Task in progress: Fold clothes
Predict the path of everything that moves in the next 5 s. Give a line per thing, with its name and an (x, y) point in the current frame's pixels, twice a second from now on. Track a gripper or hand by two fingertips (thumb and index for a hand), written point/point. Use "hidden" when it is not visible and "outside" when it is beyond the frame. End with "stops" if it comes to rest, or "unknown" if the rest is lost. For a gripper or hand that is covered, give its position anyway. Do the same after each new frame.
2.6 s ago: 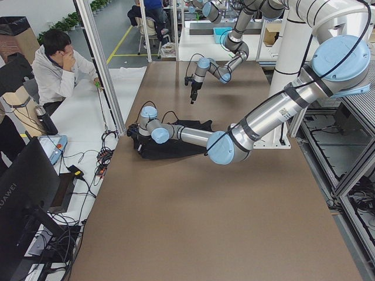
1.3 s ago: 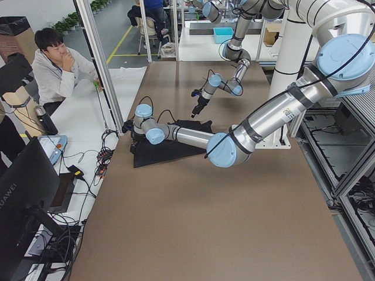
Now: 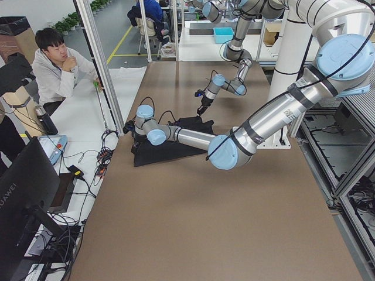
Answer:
black garment: (173, 139) (176, 138) (180, 137) (184, 136) (183, 137) (183, 137) (183, 137) (183, 137) (186, 132) (189, 129) (189, 129)
left gripper: (132, 152)/(135, 153) (133, 152)/(136, 154) (134, 153)/(137, 154) (135, 153)/(138, 155) (136, 153)/(140, 155) (137, 154)/(141, 156) stops
right gripper: (197, 115)/(199, 116) (201, 116)/(202, 116) (204, 116)/(206, 116) (208, 116)/(209, 116) (203, 120)/(206, 121) (198, 125)/(201, 126) (195, 125)/(197, 126) (192, 124)/(194, 124) (190, 115)/(191, 115) (191, 112)/(194, 112) (196, 114)/(198, 114)

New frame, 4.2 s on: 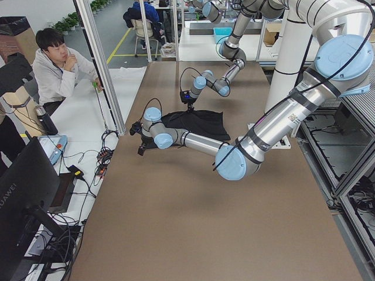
right gripper: (189, 111)/(191, 111) (193, 113)/(195, 113) (198, 114)/(201, 114) (204, 115)/(206, 115) (199, 111)/(201, 111) (193, 108)/(195, 108) (186, 108)/(189, 108) (173, 112)/(175, 112) (166, 112)/(168, 112) (164, 109)/(166, 109) (162, 108)/(164, 108)

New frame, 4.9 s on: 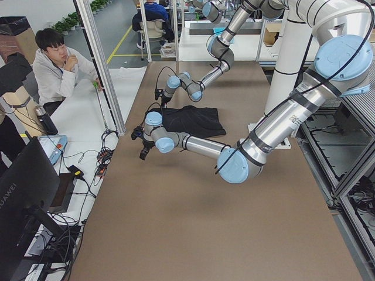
right gripper: (162, 108)/(163, 108) (164, 110)/(167, 110) (167, 111)/(170, 111) (170, 112)/(174, 112) (174, 112)/(178, 112) (178, 112)/(182, 111) (179, 111)/(183, 111) (179, 111)/(183, 111) (179, 110)/(182, 110) stops
hand on the left: (68, 57)/(73, 55) (68, 57)/(73, 55) (68, 57)/(73, 56) (67, 58)/(72, 56) (60, 59)/(64, 56) (54, 60)/(57, 56) (57, 63)/(60, 60) (70, 69)/(73, 69) (82, 75)/(86, 77) (79, 75)/(81, 77) (74, 73)/(72, 75)
hand on the right: (96, 84)/(100, 90) (96, 84)/(100, 90) (96, 84)/(100, 90) (96, 84)/(100, 90) (96, 84)/(100, 90) (96, 84)/(100, 90) (96, 84)/(100, 90) (96, 84)/(100, 90) (96, 84)/(100, 90) (91, 82)/(92, 87) (84, 80)/(82, 82)

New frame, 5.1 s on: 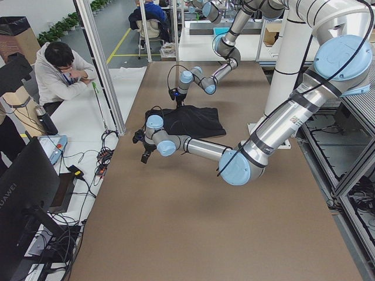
black garment: (185, 123) (183, 122) (182, 121) (182, 120) (182, 120) (182, 120) (182, 120) (182, 120) (182, 122) (185, 130) (187, 135)
left gripper: (141, 161)/(145, 163) (141, 161)/(146, 163) (142, 160)/(146, 162) (150, 156)/(154, 158) (171, 145)/(175, 147) (185, 138)/(189, 140) (189, 137)/(192, 138) (191, 136)/(194, 137) (192, 137)/(194, 137) (194, 148)/(196, 148) (196, 153)/(198, 154)
right gripper: (178, 108)/(180, 108) (177, 108)/(180, 108) (177, 108)/(180, 107) (177, 107)/(180, 106) (178, 103)/(181, 103) (179, 102)/(181, 102) stops
hand on the left: (73, 73)/(70, 75) (77, 74)/(77, 76) (81, 76)/(84, 78) (83, 77)/(88, 79) stops
hand on the right: (83, 80)/(80, 81) (80, 70)/(79, 69) (77, 61)/(77, 57) (76, 55)/(77, 49) stops

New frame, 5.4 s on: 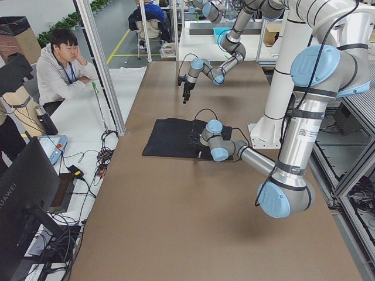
left gripper: (198, 157)/(200, 158) (204, 161)/(208, 162) (211, 163)/(217, 165) (222, 164)/(227, 166) (227, 161)/(230, 164) (229, 159)/(232, 162) (228, 157)/(231, 160) (227, 156)/(230, 158) stops
right gripper: (183, 103)/(185, 104) (187, 105)/(189, 106) (191, 108)/(194, 108) (194, 110)/(196, 110) (195, 110)/(197, 111) (196, 111)/(198, 112) (197, 112)/(200, 113) (202, 116)/(205, 117) (211, 123)/(213, 124) stops

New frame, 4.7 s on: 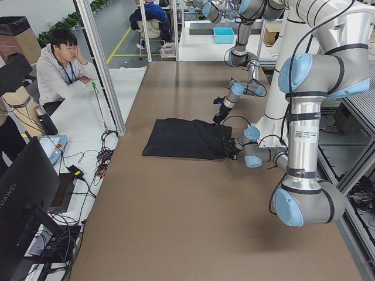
left gripper: (226, 156)/(229, 158) (226, 156)/(228, 158) (227, 156)/(228, 157) (227, 156)/(228, 157) (227, 156)/(228, 157) (227, 156)/(228, 157) (227, 156)/(228, 157) (227, 156)/(228, 157) (227, 156)/(228, 157) (229, 150)/(230, 151) (231, 143)/(232, 145)
right gripper: (212, 124)/(215, 125) (212, 125)/(215, 126) (212, 126)/(214, 127) (213, 125)/(215, 126) (214, 124)/(216, 125) (214, 124)/(216, 125) (212, 125)/(215, 126) (212, 125)/(214, 126) (211, 125)/(213, 126) (213, 121)/(215, 122) (216, 116)/(218, 117)

